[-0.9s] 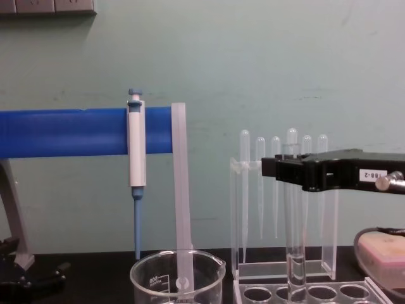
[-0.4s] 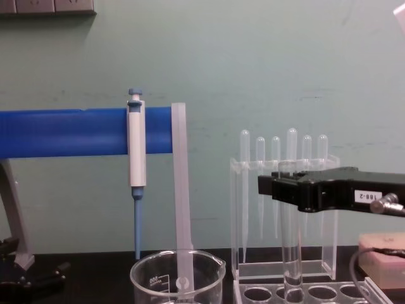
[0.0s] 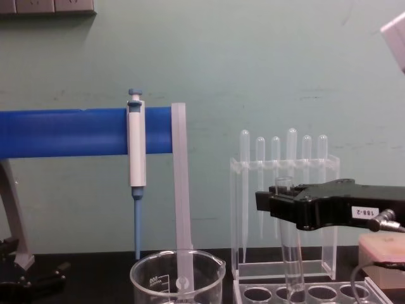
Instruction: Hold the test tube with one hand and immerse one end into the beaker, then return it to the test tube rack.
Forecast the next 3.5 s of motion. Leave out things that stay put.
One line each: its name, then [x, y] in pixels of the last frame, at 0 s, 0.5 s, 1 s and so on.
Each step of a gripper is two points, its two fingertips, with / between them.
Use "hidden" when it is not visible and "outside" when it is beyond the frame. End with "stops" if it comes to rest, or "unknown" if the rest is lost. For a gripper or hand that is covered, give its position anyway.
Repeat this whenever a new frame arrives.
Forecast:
glass test tube: [292, 256] [290, 264] [283, 271] stops
robot's right gripper: [263, 200]/[272, 196] [259, 210]/[269, 204] [253, 221]/[264, 215] [255, 177]/[287, 163] [368, 155]/outside [399, 229]/outside [396, 234]/outside [397, 234]/outside

